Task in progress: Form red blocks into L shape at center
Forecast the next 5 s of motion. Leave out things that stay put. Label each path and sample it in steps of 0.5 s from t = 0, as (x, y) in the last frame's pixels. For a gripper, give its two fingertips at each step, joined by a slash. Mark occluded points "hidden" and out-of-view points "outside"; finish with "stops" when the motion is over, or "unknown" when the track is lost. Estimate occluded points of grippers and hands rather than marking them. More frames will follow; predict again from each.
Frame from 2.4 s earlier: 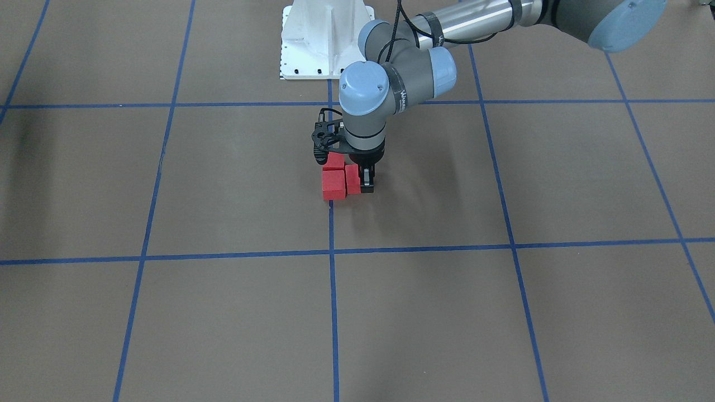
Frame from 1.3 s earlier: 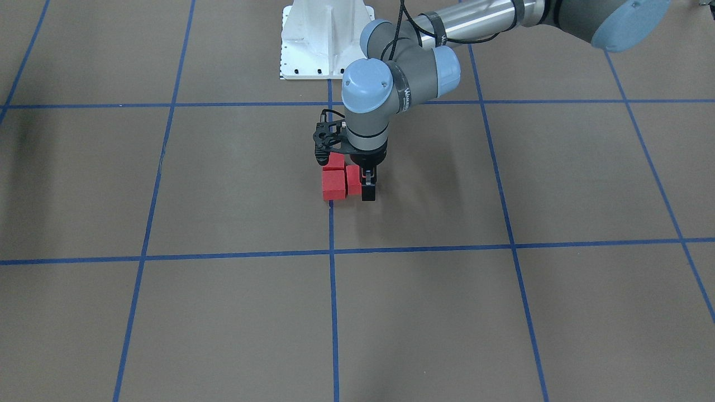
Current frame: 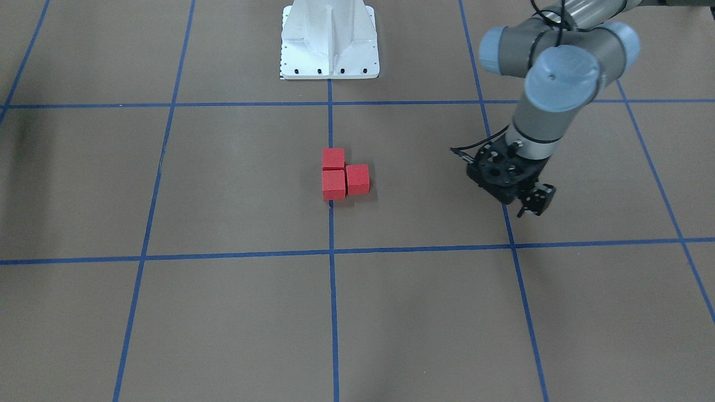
robot's left gripper: (521, 214)/(486, 187) (680, 185)/(630, 174) outside outside outside outside outside stops

